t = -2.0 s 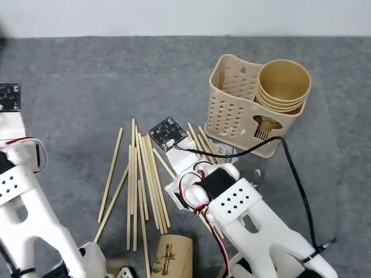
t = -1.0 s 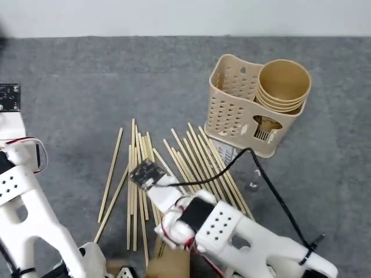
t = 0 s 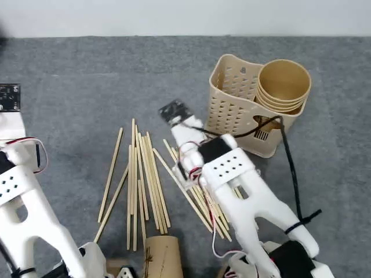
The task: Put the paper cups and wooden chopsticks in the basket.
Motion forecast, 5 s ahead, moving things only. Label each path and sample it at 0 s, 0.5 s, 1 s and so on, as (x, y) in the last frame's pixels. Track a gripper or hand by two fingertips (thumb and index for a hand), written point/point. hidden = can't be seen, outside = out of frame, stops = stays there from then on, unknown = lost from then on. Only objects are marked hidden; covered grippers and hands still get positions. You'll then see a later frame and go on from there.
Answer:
paper cup with bamboo print: (163, 262) (164, 262) (168, 261) (184, 260) (200, 260) (203, 261) (200, 263) (200, 263) (200, 263) (193, 263) (181, 263)
left gripper: (30, 158)/(39, 156) (30, 158)/(39, 156) (30, 158)/(39, 156) (30, 158)/(39, 156) (30, 158)/(39, 156) (30, 158)/(39, 156) (32, 158)/(41, 157) (36, 158)/(45, 157) (40, 158)/(49, 157) stops
right gripper: (190, 184)/(208, 173) (161, 227)/(174, 210) (159, 240)/(174, 224) (174, 214)/(190, 199) (183, 198)/(200, 183) (190, 218)/(207, 201) (192, 247)/(209, 228) (190, 253)/(205, 235) (187, 258)/(202, 241) (184, 245)/(198, 228) (180, 218)/(196, 202)

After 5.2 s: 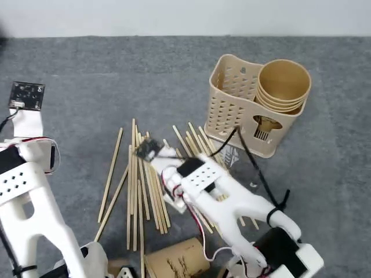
left gripper: (42, 158)/(51, 158) (47, 160)/(56, 162) (72, 180)/(79, 186) (103, 204)/(108, 214) (118, 225)/(121, 236) (137, 242)/(137, 253) (148, 247)/(146, 258) (154, 246)/(150, 257) (135, 225)/(136, 235) (115, 205)/(121, 214) (99, 200)/(106, 204)
right gripper: (179, 207)/(195, 192) (183, 189)/(200, 174) (214, 165)/(232, 156) (250, 141)/(272, 137) (254, 142)/(276, 138) (261, 142)/(282, 140) (262, 142)/(282, 140) (261, 142)/(282, 139) (258, 142)/(279, 139) stops

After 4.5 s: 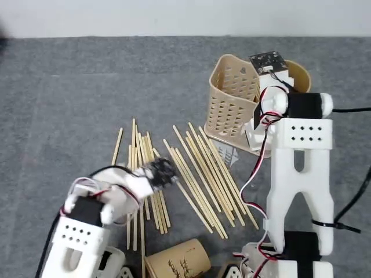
paper cup with bamboo print: (177, 262) (177, 262) (177, 262) (177, 262) (178, 253) (180, 225) (180, 215) (189, 242) (211, 244) (207, 204) (203, 164)
left gripper: (116, 206)/(122, 215) (100, 200)/(107, 205) (88, 198)/(97, 200) (87, 200)/(96, 202) (87, 200)/(96, 202) (87, 200)/(96, 202) (89, 200)/(98, 201) (94, 199)/(103, 201) stops
right gripper: (256, 142)/(277, 138) (256, 142)/(277, 139) (257, 143)/(279, 140) (260, 145)/(283, 142) (263, 145)/(286, 142) (267, 146)/(289, 143) (266, 146)/(289, 143) (260, 145)/(282, 142) (255, 147)/(277, 143) (247, 152)/(269, 145) (240, 157)/(260, 148)
human hand: outside outside outside outside outside outside (160, 241)/(154, 210) (155, 276)/(159, 244) (176, 277)/(191, 236) outside outside

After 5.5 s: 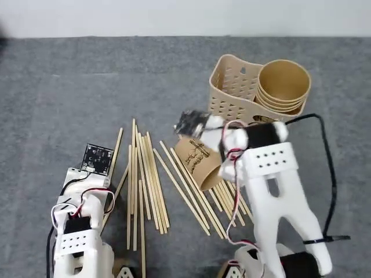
paper cup with bamboo print: (202, 162) (189, 165) (179, 168) (173, 172) (175, 170) (207, 135) (239, 100) (263, 79) (275, 81) (287, 83) (289, 83)
right gripper: (222, 177)/(233, 153) (206, 180)/(209, 162) (197, 181)/(199, 171) (191, 181)/(193, 175) (193, 176)/(196, 170) (226, 147)/(230, 142) (260, 118)/(265, 114) (283, 101)/(289, 97) (291, 100)/(297, 97) (298, 99)/(305, 97) (295, 86)/(306, 85)

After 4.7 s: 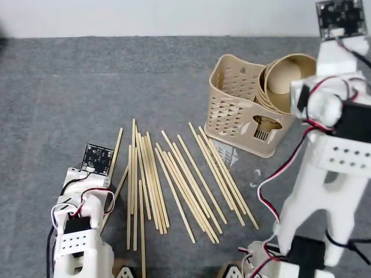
wooden chopstick: (211, 166) (211, 166) (211, 166) (211, 166) (211, 166) (211, 166) (208, 167) (203, 167) (199, 168) (183, 156) (163, 141)
wooden chopstick: (223, 170) (223, 170) (223, 170) (223, 170) (223, 170) (223, 170) (217, 171) (211, 172) (205, 173) (186, 160) (163, 143)
wooden chopstick: (221, 181) (221, 181) (221, 181) (221, 181) (221, 181) (221, 181) (219, 180) (215, 180) (211, 179) (207, 179) (202, 178)
wooden chopstick: (234, 184) (234, 184) (234, 184) (234, 184) (234, 184) (234, 184) (229, 186) (223, 188) (217, 191) (218, 191) (220, 191)
left gripper: (94, 199)/(103, 201) (94, 199)/(103, 201) (94, 199)/(103, 201) (99, 195)/(108, 198) (93, 173)/(103, 174) (77, 139)/(89, 137) (70, 133)/(81, 130) (65, 135)/(76, 132) (60, 136)/(70, 133) stops
right gripper: (301, 99)/(308, 97) (291, 78)/(305, 76) (277, 95)/(293, 90) (256, 142)/(272, 133) (239, 168)/(255, 157) (226, 179)/(242, 167) (217, 179)/(230, 169) (210, 176)/(219, 169) (202, 174)/(208, 169) (185, 162)/(191, 158) (166, 148)/(172, 143)

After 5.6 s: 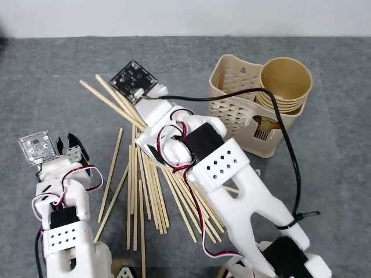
wooden chopstick: (140, 123) (139, 100) (170, 66) (222, 35) (229, 65) (230, 84) stops
wooden chopstick: (136, 123) (142, 102) (173, 68) (224, 39) (232, 79) (231, 105) (231, 109) stops
wooden chopstick: (197, 177) (200, 167) stops
wooden chopstick: (111, 175) (111, 175) (111, 175) (111, 175) (111, 175) (111, 175) (111, 175) (111, 175) (114, 175) (118, 175) (122, 175)
left gripper: (59, 137)/(69, 133) (60, 138)/(70, 135) (60, 138)/(70, 135) (60, 138)/(70, 135) (60, 138)/(70, 135) (61, 139)/(71, 136) (65, 136)/(75, 133) (94, 146)/(105, 147) (110, 151)/(120, 153) (121, 154)/(130, 156) (133, 157)/(140, 159)
right gripper: (143, 132)/(149, 126) (138, 109)/(146, 103) (165, 65)/(174, 61) (216, 18)/(227, 15) (230, 28)/(248, 26) (230, 54)/(248, 51) (230, 115)/(248, 109) (226, 155)/(241, 148) (222, 163)/(237, 156) (220, 165)/(234, 158) (217, 167)/(231, 160)

